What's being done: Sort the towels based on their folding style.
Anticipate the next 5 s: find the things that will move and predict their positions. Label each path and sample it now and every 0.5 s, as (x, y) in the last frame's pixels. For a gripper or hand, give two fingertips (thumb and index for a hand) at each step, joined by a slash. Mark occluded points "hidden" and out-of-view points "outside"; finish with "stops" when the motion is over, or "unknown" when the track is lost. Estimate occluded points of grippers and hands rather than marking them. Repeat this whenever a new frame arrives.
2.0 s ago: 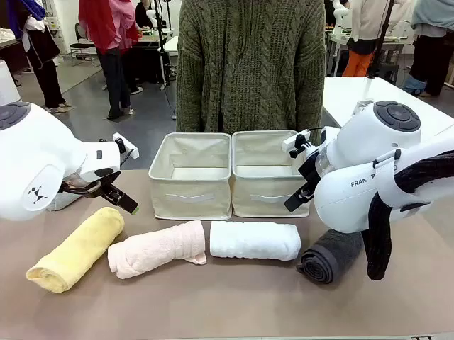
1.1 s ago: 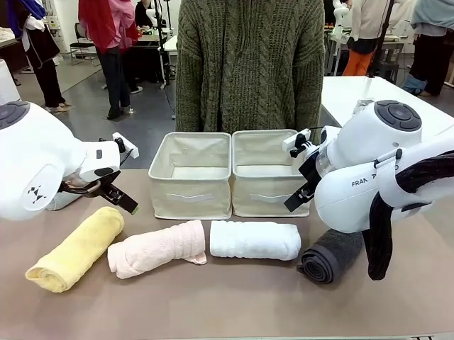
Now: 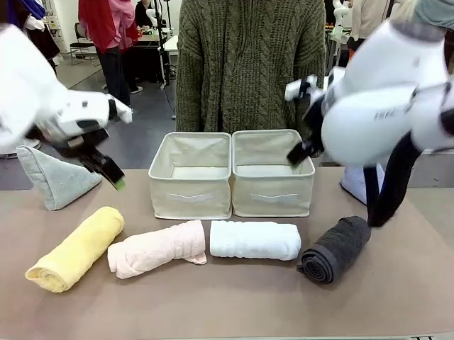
robot's left gripper: (121, 186)/(97, 169) (99, 129)/(73, 111) (98, 124)/(72, 106) (88, 117)/(69, 103) (20, 94)/(19, 94) outside outside outside stops
robot's right gripper: (318, 148)/(292, 163) (332, 95)/(301, 111) (333, 95)/(302, 111) (340, 97)/(312, 104) (397, 94)/(386, 84) (417, 97)/(407, 86) (429, 100)/(425, 89) outside outside stops

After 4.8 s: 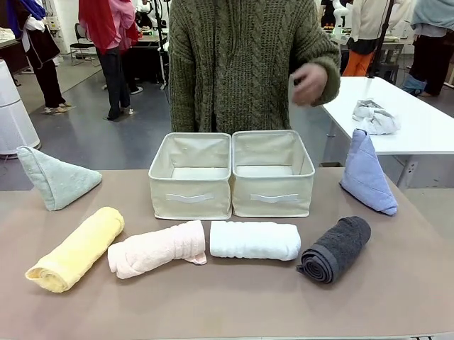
pink rolled towel: (157, 249) (157, 249) (157, 249) (157, 250) (156, 245) (166, 201) (218, 133) (261, 123) (266, 151) (266, 160) (267, 163)
hand on the right: (292, 77)/(294, 91) (222, 65)/(227, 80) (197, 136)/(196, 157) (171, 207)/(166, 234) (159, 228)/(152, 256) (172, 184)/(165, 211) (228, 116)/(222, 143) (271, 104)/(269, 129) (269, 133)/(268, 158) (264, 147)/(260, 165) (263, 152)/(259, 172)
robot's left gripper: outside outside outside outside (8, 111)/outside (16, 151)/outside (16, 151)/outside (40, 156)/(12, 148) (49, 165)/(23, 157) (46, 170)/(24, 164) (39, 167)/(29, 164)

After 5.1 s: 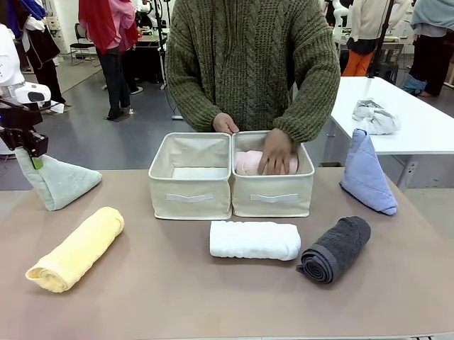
yellow rolled towel: (77, 250) (77, 250) (77, 250) (77, 250) (77, 250) (77, 250) (77, 250) (77, 251) (77, 251) (75, 215) (121, 117)
mint green triangular towel: (57, 179) (40, 171) (22, 163) (14, 161) (40, 139) (43, 130) hidden (0, 181) stops
hand on the left: (237, 131)/(231, 135) outside outside outside outside (149, 65)/(138, 81) (110, 151)/(87, 170) (101, 225)/(60, 238) (101, 241)/(59, 244) (102, 205)/(58, 203) (139, 100)/(98, 105)
hand on the right: (263, 153)/(260, 174) (279, 151)/(278, 167) (295, 149)/(296, 160) outside outside (311, 159)/(314, 167) (308, 153)/(311, 160) outside outside (306, 147)/(309, 156) (306, 144)/(308, 150)
robot's left gripper: (38, 167)/(30, 165) (31, 165)/(26, 164) outside outside outside (7, 98)/(7, 94) outside outside stops

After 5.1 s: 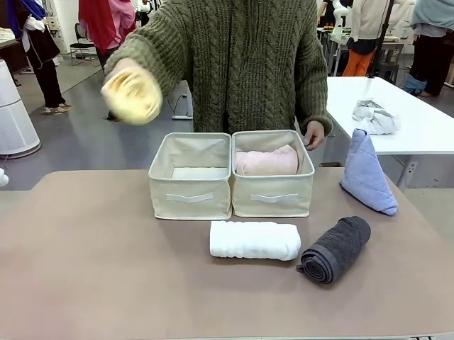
yellow rolled towel: (132, 95) (227, 77) (270, 122) (271, 149) (270, 161) (269, 168) (268, 174) stops
mint green triangular towel: (0, 176) (18, 127) (58, 99) (90, 106) (143, 120) (162, 134) (178, 148) (184, 157) (182, 170) (178, 174) (176, 178)
hand on the left: (148, 76)/(108, 83) (226, 63)/(222, 84) (269, 111)/(275, 130) (274, 136)/(278, 157) (275, 149)/(275, 170) (275, 158)/(274, 176) (275, 166)/(272, 181) (274, 165)/(272, 181) (265, 158)/(263, 175) (227, 144)/(223, 155) (190, 135)/(185, 142)
hand on the right: (306, 143)/(308, 149) (297, 131)/(300, 138) (295, 129)/(298, 136) (295, 129)/(299, 136) (294, 130)/(298, 136) (294, 131)/(298, 136) (294, 131)/(298, 137) (294, 131)/(298, 137) (295, 133)/(299, 139) (303, 148)/(306, 154) (308, 159)/(310, 166)
robot's left gripper: outside outside (21, 63)/(21, 59) (44, 70)/(44, 65) (130, 80)/(131, 77) (147, 97)/(148, 94) (161, 118)/(161, 116) (170, 131)/(170, 129) (170, 151)/(170, 148) (170, 156)/(170, 151) (170, 156)/(170, 148)

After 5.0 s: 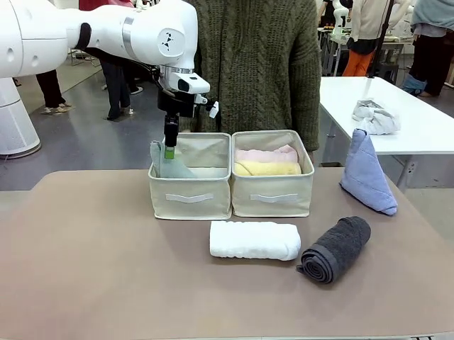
white rolled towel: (255, 240) (255, 240) (255, 240) (255, 240) (255, 240) (255, 240) (255, 240) (255, 240) (255, 240) (256, 229) (271, 190)
hand on the right: (308, 159)/(310, 166) outside outside (307, 152)/(311, 159) (305, 120)/(308, 128) (292, 82)/(296, 91) (262, 93)/(273, 106) (252, 179)/(254, 200) (255, 225)/(250, 255) (255, 215)/(252, 241) (271, 175)/(270, 199)
robot's left gripper: (170, 156)/(170, 148) (169, 155)/(170, 142) (126, 100)/(134, 88) (7, 105)/(30, 96) (16, 118)/(36, 112) (10, 111)/(31, 104) outside stops
robot's right gripper: outside outside outside outside outside outside outside (452, 105)/outside (432, 123)/(425, 122) (435, 120)/(430, 119) (393, 135)/(381, 141)

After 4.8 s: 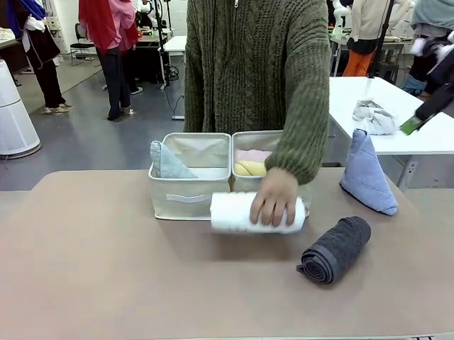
white rolled towel: (258, 212) (290, 157) (313, 115) (297, 133) (281, 151) (271, 168) (270, 181) (270, 187) (270, 188) hidden hidden
hand on the right: (258, 198)/(254, 222) (291, 141)/(295, 164) (315, 99)/(323, 121) (297, 117)/(301, 139) (280, 135)/(280, 157) (268, 152)/(267, 172) (263, 163)/(267, 181) (257, 167)/(265, 184) (257, 167)/(265, 183) (257, 162)/(265, 180) (258, 159)/(265, 178)
robot's right gripper: (410, 129)/(400, 134) (417, 130)/(403, 137) outside outside (417, 131)/(402, 139) (365, 147)/(350, 155) (371, 140)/(355, 147) (384, 127)/(367, 137) (373, 141)/(357, 149) (371, 143)/(355, 151) (361, 147)/(353, 152)

